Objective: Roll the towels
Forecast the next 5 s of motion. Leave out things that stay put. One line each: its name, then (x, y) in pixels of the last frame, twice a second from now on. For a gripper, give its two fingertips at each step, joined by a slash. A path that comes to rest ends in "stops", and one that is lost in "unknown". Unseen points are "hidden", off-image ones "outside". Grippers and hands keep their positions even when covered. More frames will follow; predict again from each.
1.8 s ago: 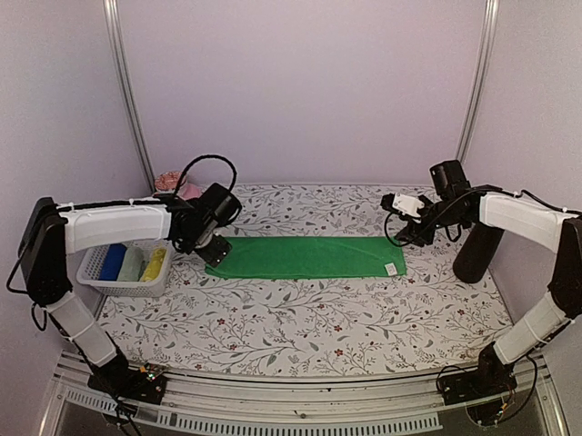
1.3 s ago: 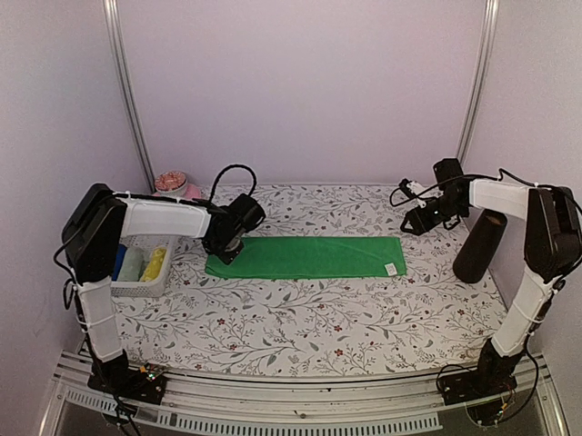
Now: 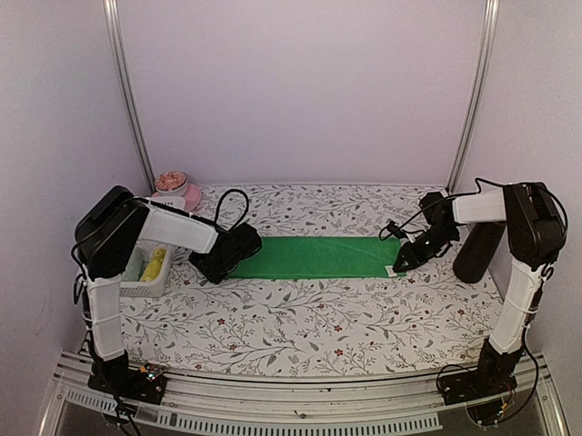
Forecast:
green towel: (306, 257) (306, 257) (306, 257) (306, 257) (312, 256) (321, 254) (331, 252) (325, 253) (316, 254) (312, 254) (311, 255)
robot's left gripper: (197, 259)/(207, 270) (194, 255)/(210, 271) (187, 254)/(207, 276) (178, 254)/(198, 279) (177, 251)/(199, 276) (184, 254)/(208, 278) (201, 256)/(226, 280) (205, 252)/(231, 275) stops
robot's right gripper: (395, 270)/(399, 268) (399, 248)/(410, 242) (397, 259)/(409, 255) (393, 259)/(403, 257) (393, 257)/(394, 257) (426, 230)/(427, 230) (389, 223)/(390, 223) (331, 222)/(332, 222) (302, 240)/(302, 240) (296, 246)/(296, 246) (287, 243)/(287, 242)

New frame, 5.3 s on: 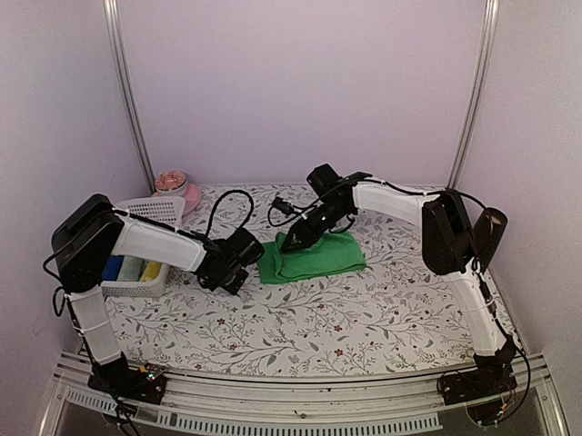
robot's left gripper: (204, 257)/(231, 277) (213, 247)/(242, 266) (251, 222)/(272, 233) (256, 235)/(272, 243) (266, 237)/(278, 244) (266, 241)/(277, 247) (271, 243)/(274, 245) (268, 241)/(268, 241) (263, 240)/(266, 241) (255, 234)/(263, 237) (264, 230)/(274, 234)
robot's right gripper: (282, 251)/(286, 247) (287, 236)/(292, 228) (343, 235)/(348, 232) (346, 244)/(350, 242) (342, 219)/(350, 215) (340, 234)/(349, 231) (341, 235)/(346, 233) (345, 233)/(346, 233) stops

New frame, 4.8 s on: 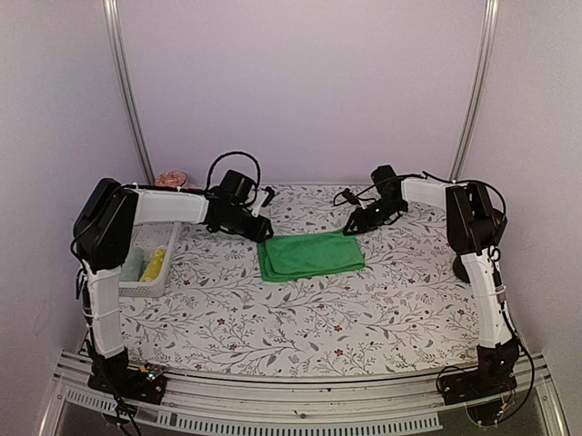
robot's left gripper: (262, 231)/(272, 235) (266, 237)/(269, 238) (263, 240)/(263, 240) (261, 234)/(266, 236) (252, 229)/(270, 240) (265, 255)/(281, 264) (268, 258)/(280, 260) (267, 258)/(278, 259) (266, 264)/(276, 264) stops
robot's right gripper: (345, 233)/(350, 232) (345, 233)/(350, 232) (343, 233)/(350, 231) (342, 233)/(351, 230) (355, 213)/(365, 206) (353, 242)/(359, 237) (351, 250)/(357, 244) stops

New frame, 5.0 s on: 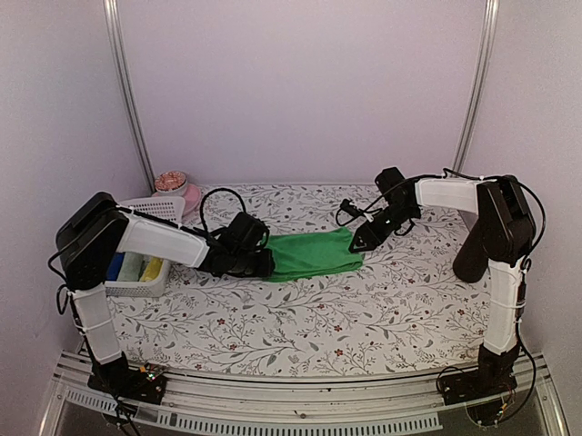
robot's left gripper: (262, 266)/(273, 266) (265, 264)/(274, 264) (270, 265)/(270, 265) (272, 264)/(272, 264) (268, 268)/(269, 268) (262, 272)/(272, 271) (258, 237)/(265, 236) (271, 239)/(272, 239) (269, 245)/(269, 245) (261, 243)/(273, 244) (278, 244)/(289, 246)
robot's right gripper: (350, 251)/(356, 245) (350, 251)/(355, 245) (350, 253)/(356, 247) (352, 254)/(359, 248) (352, 256)/(358, 249) (347, 257)/(353, 250) (345, 250)/(349, 246) (349, 261)/(350, 259) (351, 264)/(353, 263) (350, 258)/(354, 254) (347, 203)/(353, 198)

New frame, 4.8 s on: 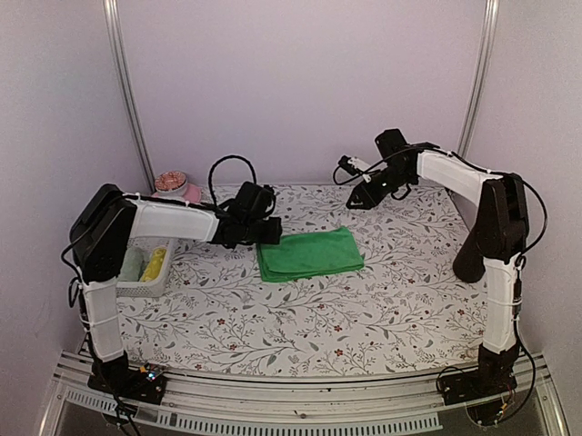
robot's left gripper: (266, 230)/(281, 231) (285, 265)/(291, 266) (283, 275)/(289, 276) (286, 278)/(291, 279) (270, 269)/(296, 275) (258, 226)/(275, 228) (260, 244)/(273, 247) (257, 247)/(269, 249) (248, 242)/(272, 247) (222, 227)/(257, 228) (200, 260)/(237, 259)
robot's right gripper: (348, 207)/(353, 202) (344, 227)/(351, 221) (339, 228)/(347, 222) (345, 230)/(352, 224) (343, 229)/(353, 219) (353, 231)/(359, 222) (347, 255)/(352, 247) (352, 263)/(356, 256) (350, 261)/(354, 251) (308, 236)/(319, 207) (277, 250)/(289, 221)

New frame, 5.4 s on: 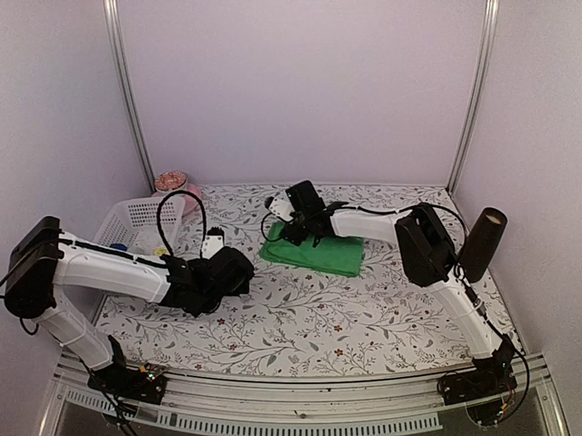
green towel: (314, 250) (349, 235) (349, 235) (349, 235) (349, 235) (343, 247) (339, 253) (335, 256) stops
robot's left gripper: (204, 269)/(242, 269) (254, 260)/(289, 274) (340, 249)/(351, 281) (343, 261)/(345, 284) (337, 260)/(337, 267) (328, 274)/(328, 275) (321, 289)/(321, 289) (319, 289)/(319, 289) (318, 291)/(318, 291) (316, 291)/(316, 291) (313, 283)/(313, 283)
robot's right gripper: (290, 231)/(305, 204) (356, 205)/(378, 188) (372, 187)/(395, 170) (381, 194)/(402, 176) (379, 203)/(398, 182) (385, 251)/(389, 216) (377, 307)/(369, 275) (367, 302)/(364, 285) (364, 288)/(364, 287) (363, 285)/(363, 284) (362, 281)/(362, 280)

